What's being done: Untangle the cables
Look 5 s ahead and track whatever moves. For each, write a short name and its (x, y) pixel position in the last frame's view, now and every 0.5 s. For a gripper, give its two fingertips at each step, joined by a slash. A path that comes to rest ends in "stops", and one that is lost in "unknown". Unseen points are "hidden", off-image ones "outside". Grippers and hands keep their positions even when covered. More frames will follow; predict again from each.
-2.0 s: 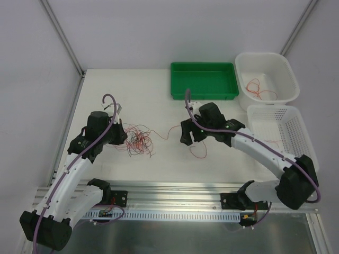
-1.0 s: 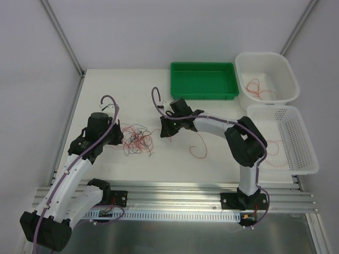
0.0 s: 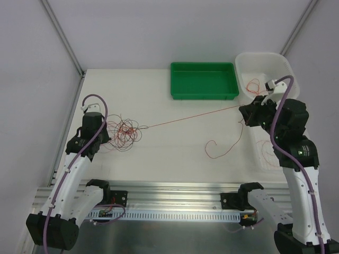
tangled cable bundle: (123, 133) (105, 134) (118, 134) (141, 138) (137, 142) stops
orange cable: (204, 129) (236, 133) (232, 138) (214, 150) (216, 158) (216, 159) (216, 159) (215, 156) (218, 147) (226, 120) (253, 80)
orange cable: (122, 133) (105, 134) (118, 134) (141, 137) (140, 141) stops
thin pink cable: (110, 138) (99, 138) (102, 138) (112, 140) (109, 145) stops
robot's left gripper: (103, 135)/(103, 135) (89, 135)/(90, 135) (107, 125)/(107, 124) (126, 138)/(128, 138) (122, 138)/(129, 137) stops
robot's right gripper: (241, 107)/(241, 107) (264, 94)/(264, 94) (237, 98)/(237, 98) (213, 134)/(213, 134) (202, 156)/(210, 154) (201, 149)/(213, 149) (200, 148)/(211, 150) (204, 152)/(205, 152) (205, 131)/(205, 131) (238, 78)/(238, 78) (273, 26)/(273, 26)

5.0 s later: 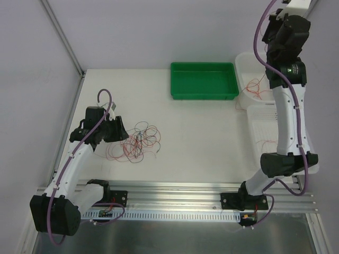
orange cable: (256, 77) (255, 87) (255, 95) (255, 95) (255, 95) (254, 94) (253, 94) (252, 91) (253, 88) stops
robot's left gripper: (120, 136)/(128, 135) (118, 137)/(129, 135) (115, 137)/(132, 135) stops
robot's right gripper: (276, 23)/(276, 23) (274, 56)/(276, 57) (254, 74)/(269, 78) (231, 106)/(245, 112) (233, 110)/(241, 115) (236, 108)/(242, 112) (239, 112)/(239, 112) (240, 105)/(240, 105) (260, 72)/(260, 72) (261, 67)/(266, 70) (238, 84)/(253, 92)

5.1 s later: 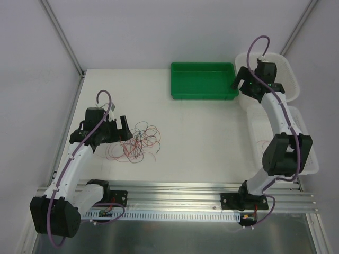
tangled cable bundle: (136, 143) (136, 143) (136, 143) (139, 144) (139, 149) (139, 152) (139, 152) (139, 152) (139, 152) (141, 147) (143, 141)
orange cable: (140, 141) (140, 141) (140, 141) (143, 143) (143, 148) (144, 150) (144, 150) (144, 150) (144, 150) (158, 143) (179, 133)
thin pink cable: (108, 146) (105, 145) (87, 139) stops
robot's left gripper: (114, 138)/(132, 135) (119, 141)/(136, 138) (125, 144)/(142, 141) (138, 147)/(141, 146) (141, 151)/(142, 151) (142, 156)/(143, 156) (142, 156)/(143, 156) (142, 156)/(143, 156) (142, 157)/(143, 156) (138, 156)/(139, 156) (126, 149)/(127, 148)
robot's right gripper: (232, 86)/(247, 93) (188, 126)/(204, 124) (170, 150)/(185, 143) (170, 152)/(185, 145) (166, 152)/(179, 145) (157, 145)/(165, 141) (158, 145)/(163, 142) (160, 144)/(162, 142) (158, 143)/(159, 142) (175, 139)/(175, 139) (220, 120)/(220, 120)

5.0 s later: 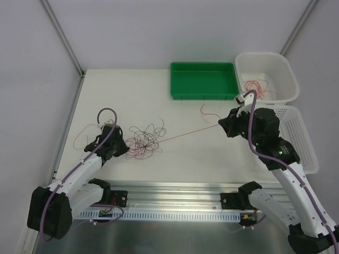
tangled cable bundle: (144, 141) (141, 136) (137, 138) (137, 138) (137, 138) (140, 138) (145, 139) (146, 139) (146, 140) (138, 138) (132, 139)
orange cable: (179, 133) (177, 136) (162, 149) (164, 151) (164, 151) (166, 151) (171, 151) (172, 151) (173, 151) (192, 146) (212, 147)
thin pink cable: (87, 137) (85, 132) (83, 128) (83, 128) (83, 128) (85, 128) (89, 129) (89, 130) (90, 129) (87, 128) (84, 126)
robot's left gripper: (126, 149)/(127, 148) (127, 138)/(128, 138) (115, 144)/(128, 135) (121, 146)/(136, 138) (120, 146)/(134, 138) (121, 146)/(135, 138) (127, 140)/(141, 133) (134, 138)/(147, 131) (144, 142)/(148, 140) (134, 135)/(134, 135) (124, 134)/(125, 133)
robot's right gripper: (220, 120)/(220, 120) (227, 122)/(227, 122) (222, 114)/(223, 114) (176, 136)/(185, 131) (154, 140)/(162, 137) (153, 137)/(153, 137) (157, 135)/(157, 135) (159, 141)/(159, 141) (159, 143)/(159, 143) (188, 132)/(188, 132) (211, 127)/(211, 127)

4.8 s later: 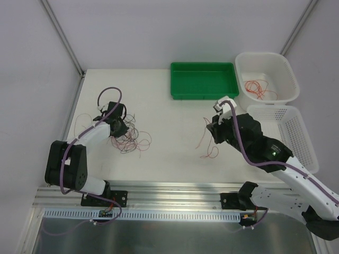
tangled cable bundle: (129, 137) (136, 143) (140, 147) stops
orange cable: (209, 141) (216, 153) (222, 163) (222, 163) (200, 135) (183, 133) (180, 142) (179, 140) (178, 138) (181, 133) (216, 106)
robot's left gripper: (123, 133)/(124, 133) (135, 137)/(137, 136) (136, 141)/(148, 138) (135, 130)/(152, 129) (118, 124)/(137, 122) (112, 126)/(131, 124) stops
robot's right gripper: (208, 125)/(208, 125) (208, 142)/(208, 142) (221, 160)/(222, 160) (225, 163)/(225, 163) (198, 114)/(198, 114) (194, 135)/(194, 135) (185, 141)/(192, 140) (181, 138)/(188, 135) (184, 136)/(186, 135) (188, 130)/(188, 130) (222, 95)/(222, 95)

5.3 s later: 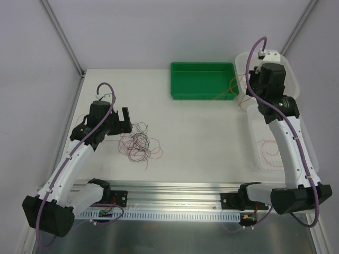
tangled cable bundle: (139, 145) (139, 145) (139, 145) (139, 145) (139, 145) (139, 145) (142, 149) (144, 150) (145, 149) (149, 143) (154, 133)
orange cable: (238, 89) (256, 82) (257, 84) stops
thin pink cable: (84, 126) (84, 126) (84, 126) (84, 126) (84, 126) (84, 126) (85, 128) (88, 129) (89, 129) (93, 132) (111, 142)
robot's left gripper: (112, 128)/(131, 126) (112, 128)/(131, 126) (113, 130)/(132, 128) (114, 130)/(133, 128) (116, 131)/(134, 129) (127, 143)/(144, 140) (141, 147)/(142, 147) (142, 146)/(143, 146) (143, 146)/(144, 146) (138, 141)/(139, 141) (136, 137)/(137, 137)
robot's right gripper: (252, 84)/(252, 84) (276, 78)/(276, 78) (276, 68)/(280, 70) (266, 66)/(281, 75) (244, 92)/(260, 100) (204, 139)/(219, 138) (174, 158)/(188, 152) (153, 157)/(165, 151) (149, 165)/(156, 160) (170, 152)/(170, 152) (211, 130)/(211, 130)

